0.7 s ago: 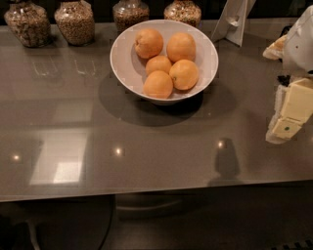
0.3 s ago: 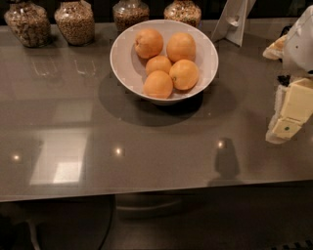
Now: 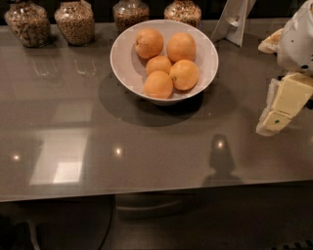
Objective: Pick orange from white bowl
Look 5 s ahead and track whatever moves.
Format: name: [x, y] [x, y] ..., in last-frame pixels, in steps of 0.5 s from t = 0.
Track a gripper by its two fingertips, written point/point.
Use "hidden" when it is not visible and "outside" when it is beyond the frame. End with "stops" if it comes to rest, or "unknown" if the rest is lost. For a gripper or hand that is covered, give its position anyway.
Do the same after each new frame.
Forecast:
robot gripper: [263, 132]/[261, 47] [227, 108]/[235, 28] [194, 86]/[208, 10] [193, 86]/[208, 8] [182, 78]/[198, 6] [164, 68]/[182, 5] [153, 56]/[169, 4] [145, 49]/[159, 5] [139, 51]/[154, 7] [137, 55]/[153, 15] [137, 57]/[152, 20]

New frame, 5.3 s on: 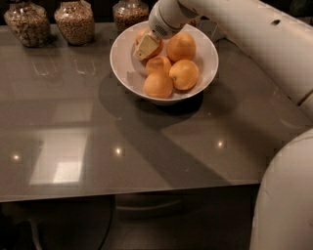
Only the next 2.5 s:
robot gripper: [137, 58]/[152, 21] [138, 59]/[152, 24] [139, 61]/[153, 27] [139, 60]/[151, 30] [139, 60]/[151, 31] [137, 56]/[149, 27]

